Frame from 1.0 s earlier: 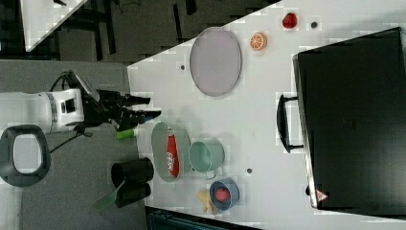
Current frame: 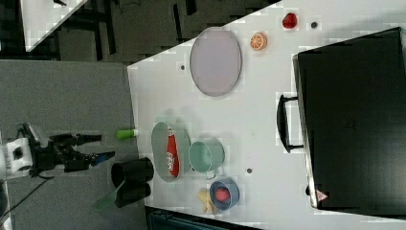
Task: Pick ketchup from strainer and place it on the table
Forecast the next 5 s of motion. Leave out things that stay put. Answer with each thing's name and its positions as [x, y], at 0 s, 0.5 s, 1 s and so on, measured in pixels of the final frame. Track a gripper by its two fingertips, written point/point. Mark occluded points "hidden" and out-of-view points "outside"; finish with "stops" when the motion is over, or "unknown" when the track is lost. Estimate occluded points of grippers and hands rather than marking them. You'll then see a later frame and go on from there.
red ketchup bottle: [173, 154] [173, 154] [173, 154] [173, 154] [172, 153] [170, 150] [169, 148] [151, 147] [130, 143] [147, 120] [164, 98]
black robot gripper: [115, 154]/[101, 138] [121, 169]/[110, 161] [136, 172]/[128, 170] [160, 167]/[153, 166] [171, 164]/[164, 164] [174, 161]/[168, 161] [176, 159]/[171, 159] [161, 159]/[155, 158] [141, 157]/[134, 155] [159, 137]/[151, 134] [178, 117]/[168, 114]

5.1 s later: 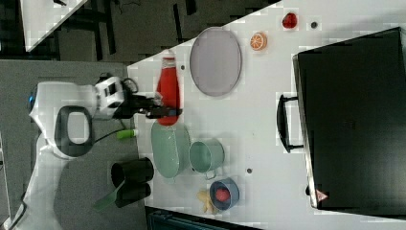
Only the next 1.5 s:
red ketchup bottle: [168, 92] [203, 100] [233, 108] [244, 120]
black robot gripper: [182, 112]/[173, 109] [216, 120]/[208, 117] [243, 127]/[236, 125] [247, 134]/[241, 131]

